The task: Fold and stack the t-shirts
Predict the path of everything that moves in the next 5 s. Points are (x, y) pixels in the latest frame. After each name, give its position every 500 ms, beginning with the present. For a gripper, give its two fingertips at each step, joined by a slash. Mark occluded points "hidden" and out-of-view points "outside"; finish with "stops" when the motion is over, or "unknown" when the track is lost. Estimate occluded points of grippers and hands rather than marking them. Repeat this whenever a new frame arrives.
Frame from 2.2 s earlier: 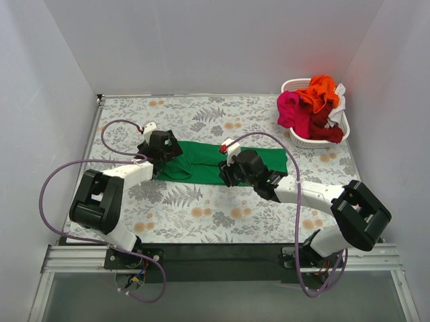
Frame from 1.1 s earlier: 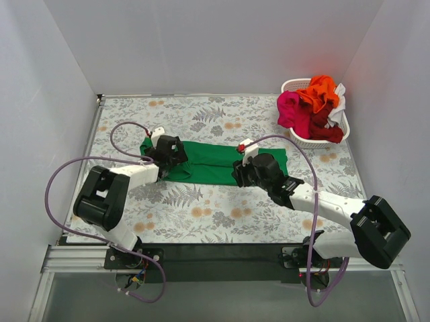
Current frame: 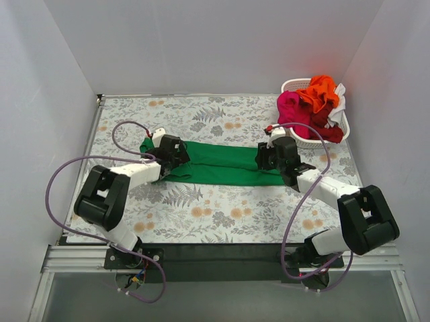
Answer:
green t-shirt: (216, 163) (216, 158) (214, 154) (212, 161) (213, 164) (214, 164) (220, 163) (219, 160) (219, 157) stops
robot's left gripper: (164, 165)/(184, 156) (164, 157)/(183, 148) (162, 149)/(180, 140) (170, 133)/(188, 126) (201, 124)/(220, 121) (214, 117)/(233, 120) (210, 113)/(229, 116) (203, 110)/(221, 113) (199, 106)/(218, 109) (196, 84)/(219, 86) (193, 171)/(216, 169)
robot's right gripper: (255, 158)/(264, 156) (263, 158)/(270, 158) (262, 155)/(268, 156) (247, 182)/(254, 181) (223, 209)/(229, 206) (207, 215)/(214, 211) (219, 212)/(226, 208) (220, 205)/(229, 202) (223, 197)/(231, 194) (225, 191)/(239, 186) (247, 200)/(262, 195)

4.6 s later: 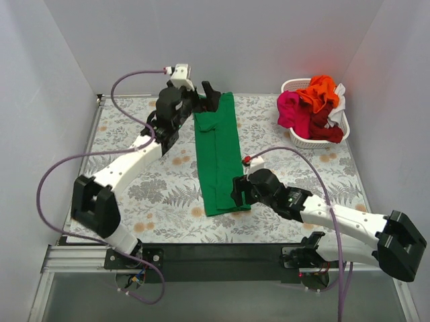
green t-shirt: (219, 154) (219, 154) (219, 154) (219, 154) (219, 154) (219, 154) (219, 154) (219, 154) (219, 155) (221, 159) (223, 163)
robot's left gripper: (195, 93)/(220, 94) (191, 183)/(214, 181) (187, 203)/(208, 199) (194, 209)/(211, 205) (204, 214)/(215, 211) (207, 214)/(210, 214) (207, 214)/(209, 214) (206, 215)/(208, 214) (205, 215)/(208, 214) (204, 218)/(206, 217) (207, 220)/(209, 220)
robot's right gripper: (232, 194)/(247, 188) (246, 202)/(262, 197) (243, 208)/(257, 205) (240, 206)/(252, 203) (240, 205)/(251, 203) (241, 206)/(252, 204) (240, 206)/(250, 204) (240, 206)/(250, 204) (243, 205)/(246, 205) (245, 213)/(247, 212) (246, 220)/(248, 220)

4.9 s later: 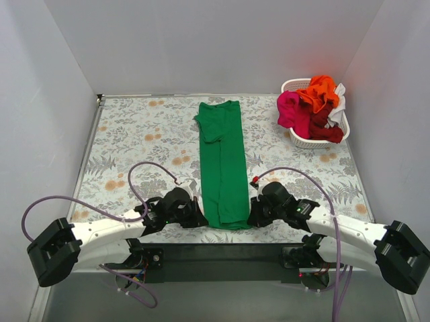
green t-shirt: (223, 165) (222, 155) (221, 148) (221, 143) (221, 141) (222, 141) (221, 141) (221, 142) (220, 144) (217, 150) (215, 156)
robot's left gripper: (207, 223)/(209, 223) (209, 200)/(211, 200) (206, 172)/(208, 172) (206, 151)/(208, 151) (207, 145)/(209, 144) (191, 132)/(206, 128) (216, 157)/(231, 155) (216, 170)/(230, 168) (213, 177)/(227, 176) (206, 188)/(221, 187) (191, 195)/(208, 193)
robot's right gripper: (247, 222)/(248, 221) (243, 193)/(245, 192) (239, 168)/(241, 167) (238, 150)/(240, 150) (238, 143)/(240, 143) (237, 134)/(250, 132) (238, 142)/(251, 140) (232, 150)/(242, 148) (226, 146)/(236, 144) (233, 158)/(244, 156) (233, 190)/(245, 187)

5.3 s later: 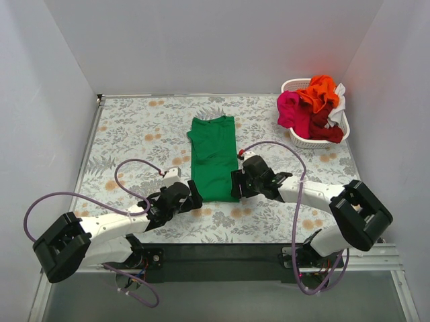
green t-shirt: (214, 159) (214, 159) (214, 159) (214, 160) (216, 163) (218, 172) (221, 183) (223, 178) (224, 172) stops
robot's left gripper: (184, 202)/(201, 198) (185, 203)/(199, 200) (188, 203)/(199, 201) (191, 201)/(198, 200) (193, 201)/(196, 201) (198, 217)/(200, 217) (207, 221)/(209, 221) (212, 203)/(214, 204) (212, 178)/(215, 178) (204, 162)/(207, 162) (203, 158)/(206, 158)
robot's right gripper: (232, 193)/(244, 190) (230, 198)/(240, 195) (230, 201)/(237, 199) (229, 200)/(236, 199) (233, 201)/(235, 200) (238, 215)/(240, 214) (245, 227)/(247, 226) (244, 204)/(246, 203) (245, 176)/(248, 175) (248, 162)/(250, 161) (245, 153)/(247, 152)

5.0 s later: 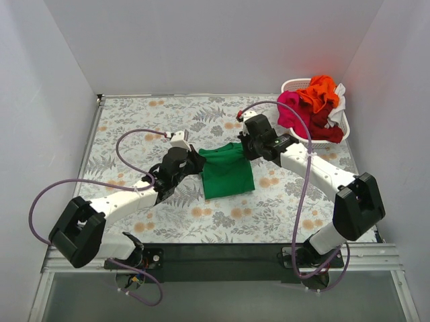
green t-shirt: (226, 170) (224, 165) (219, 161) (218, 160) (218, 160) (218, 160) (218, 160) (218, 159) (214, 158) (198, 151) (166, 138)
robot's left gripper: (203, 158)/(206, 158) (200, 148)/(202, 148) (194, 146)/(197, 146) (171, 138)/(190, 130) (180, 170)/(197, 162) (189, 174)/(204, 165) (201, 170)/(214, 161) (209, 168)/(220, 161) (212, 167)/(214, 166) (187, 152)/(190, 151) (161, 136)/(164, 135)
robot's right gripper: (245, 153)/(247, 152) (240, 144)/(242, 143) (233, 137)/(239, 134) (235, 131)/(253, 126) (230, 152)/(244, 147) (230, 161)/(244, 156) (227, 164)/(240, 160) (224, 165)/(236, 160) (223, 166)/(235, 161) (229, 172)/(242, 166) (236, 173)/(249, 167)

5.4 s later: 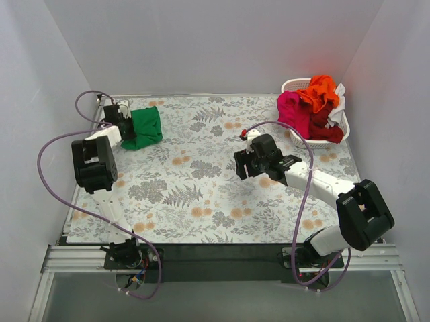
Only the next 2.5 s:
green t-shirt: (141, 128) (122, 127) (121, 124) (119, 121) stops
robot's left gripper: (132, 136)/(135, 135) (113, 135)/(116, 134) (111, 130)/(114, 129) (108, 128)/(114, 128) (91, 121)/(110, 119) (90, 74)/(116, 69)

